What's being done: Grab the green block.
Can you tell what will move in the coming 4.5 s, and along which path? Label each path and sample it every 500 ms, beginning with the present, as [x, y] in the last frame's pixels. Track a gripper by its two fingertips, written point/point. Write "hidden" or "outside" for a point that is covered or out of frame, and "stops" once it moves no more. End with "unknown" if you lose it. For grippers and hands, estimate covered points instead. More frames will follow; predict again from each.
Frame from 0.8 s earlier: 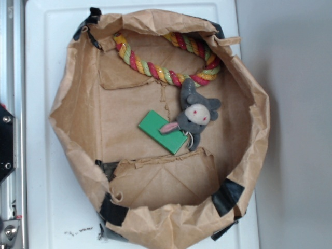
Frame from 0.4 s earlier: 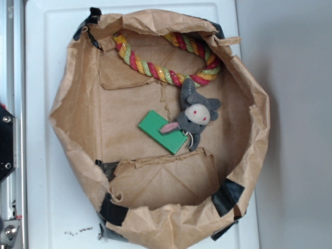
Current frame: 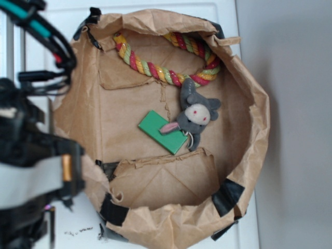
green block: [163, 132] [163, 132] hidden [163, 132] [163, 132] [163, 132] [163, 132] [163, 132] [165, 131] [154, 132]
robot's right gripper: [51, 143]/[47, 226] [132, 126]/[110, 191] [133, 126]/[111, 191] [175, 136]/[158, 186] [175, 134]/[155, 180] [166, 127]/[144, 170] [163, 125]/[141, 165] [165, 125]/[145, 164] [175, 127]/[154, 162] [161, 134]/[145, 161]

